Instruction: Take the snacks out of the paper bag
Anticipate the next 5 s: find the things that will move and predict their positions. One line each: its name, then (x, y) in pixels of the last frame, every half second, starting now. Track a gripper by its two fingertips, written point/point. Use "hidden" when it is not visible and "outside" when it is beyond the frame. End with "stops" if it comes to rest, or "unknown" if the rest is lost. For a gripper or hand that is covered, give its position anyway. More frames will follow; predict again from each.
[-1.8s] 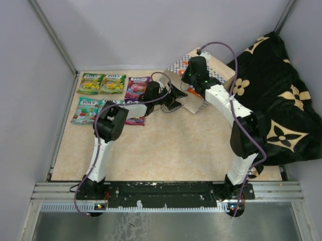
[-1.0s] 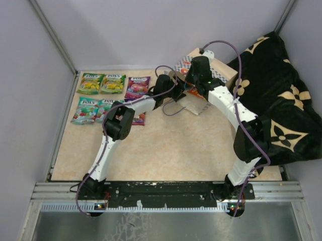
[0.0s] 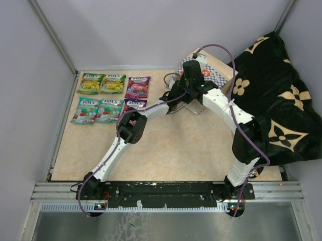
orange Fox's candy packet: hidden hidden hidden hidden (175, 102) (148, 110) (120, 128) (102, 147) (103, 150) (105, 152) (107, 154)
robot's left gripper: (195, 97)/(199, 90) (193, 94)/(194, 92) (193, 91)/(195, 88) (187, 94)/(187, 94) (165, 95)/(165, 95) (145, 95)/(145, 95) (110, 115)/(110, 115) (99, 134)/(99, 134) (108, 139)/(108, 139) (115, 142)/(115, 142) (114, 144)/(114, 144)
robot's right gripper: (181, 80)/(182, 80) (180, 80)/(180, 80) (179, 78)/(179, 79) (180, 77)/(180, 77) (189, 71)/(190, 71) (196, 68)/(196, 68) (193, 68)/(193, 68) (192, 69)/(192, 69) (191, 72)/(191, 72) (190, 73)/(190, 73) (189, 74)/(189, 74)

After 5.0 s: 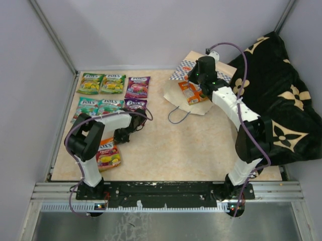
orange Fox's candy packet: (107, 154) (104, 148) (98, 142) (95, 144) stops
robot's left gripper: (114, 144)/(114, 144) (112, 140)/(112, 140) (109, 136)/(109, 136) (105, 137)/(105, 137) (104, 135)/(105, 136) (110, 123)/(122, 132) (138, 105)/(154, 111) (174, 93)/(185, 94) (190, 105)/(196, 101) (186, 96)/(193, 92) (188, 99)/(196, 94)
robot's right gripper: (189, 74)/(190, 74) (189, 74)/(189, 74) (192, 72)/(192, 72) (191, 73)/(191, 73) (191, 73)/(191, 73) (191, 72)/(191, 72) (190, 72)/(190, 72) (191, 76)/(191, 76) (193, 67)/(194, 67) (194, 69)/(194, 69) (193, 70)/(193, 70)

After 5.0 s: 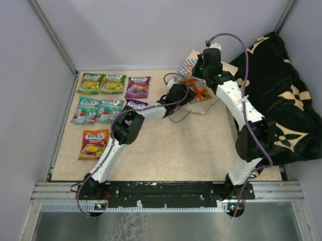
blue checkered paper bag: (204, 82) (204, 81) (201, 82) (200, 80) (198, 79) (197, 80) (196, 75) (198, 83) (205, 84) (206, 84) (214, 84)
orange Fox's candy packet: (196, 91) (196, 91) (185, 100) (168, 124) (166, 142) stops
robot's left gripper: (188, 99)/(196, 94) (194, 98)/(194, 98) (183, 97)/(183, 97) (167, 89)/(167, 89) (155, 86)/(155, 86) (146, 104)/(162, 109) (128, 94)/(145, 97) (129, 96)/(145, 99) (131, 98)/(147, 100) (138, 99)/(152, 102) (145, 102)/(158, 105)
robot's right gripper: (193, 70)/(193, 70) (193, 69)/(193, 69) (193, 70)/(193, 70) (193, 71)/(194, 71) (193, 69)/(193, 69) (187, 62)/(187, 62) (202, 30)/(202, 30) (222, 55)/(222, 55) (227, 63)/(227, 64) (229, 59)/(230, 59) (235, 48)/(235, 48)

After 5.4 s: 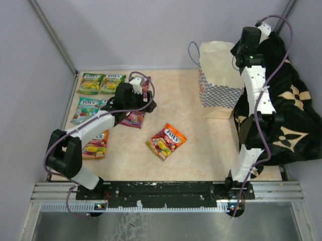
robot's left gripper: (142, 102)/(156, 104) (137, 102)/(151, 105) (132, 116)/(146, 119) (133, 117)/(147, 121) (135, 121)/(146, 124) (142, 131)/(152, 134) (147, 134)/(157, 137) (150, 137)/(157, 139) (151, 141)/(155, 142) (149, 143)/(150, 143) (148, 143)/(149, 143)
robot's right gripper: (237, 49)/(238, 49) (231, 47)/(247, 58) (227, 44)/(245, 56) (175, 79)/(194, 82) (159, 125)/(174, 123) (161, 138)/(173, 137) (177, 144)/(186, 146) (179, 146)/(184, 147) (179, 146)/(181, 147) (175, 142)/(176, 143) (172, 139)/(176, 141)

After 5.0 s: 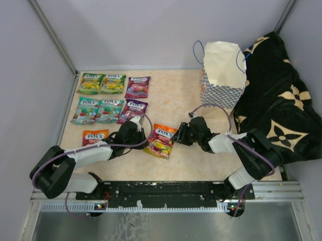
orange Fox's candy packet: (94, 145) (94, 145) (94, 145) (94, 145) (94, 145) (92, 145) (90, 145) (88, 145) stops
orange Fox's candy packet: (161, 141) (160, 142) (160, 142) (144, 146) (127, 147) (118, 146) (115, 146) (113, 145) stops
robot's left gripper: (148, 143)/(149, 143) (147, 145)/(150, 145) (140, 139)/(152, 139) (132, 116)/(143, 115) (124, 112)/(137, 112) (120, 112)/(132, 112) stops
robot's right gripper: (171, 139)/(176, 140) (168, 140)/(171, 142) (170, 142)/(170, 142) (152, 147)/(152, 147) (136, 145)/(137, 145) (126, 145)/(127, 145) (124, 144)/(124, 145) (122, 143)/(122, 143) (120, 142)/(120, 142) (121, 143)/(121, 143) (118, 142)/(128, 142)

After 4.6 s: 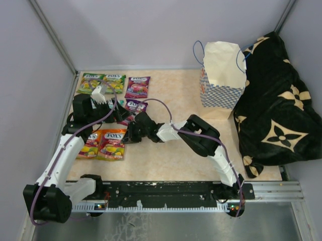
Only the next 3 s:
robot's left gripper: (119, 113)/(131, 113) (119, 113)/(131, 113) (120, 113)/(131, 112) (118, 104)/(130, 104) (111, 100)/(125, 100) (108, 100)/(123, 100) (107, 100)/(122, 100)
robot's right gripper: (121, 143)/(122, 143) (121, 143)/(132, 143) (145, 144)/(157, 143) (170, 112)/(183, 112) (189, 106)/(204, 109) (192, 106)/(207, 109) (194, 106)/(210, 109)

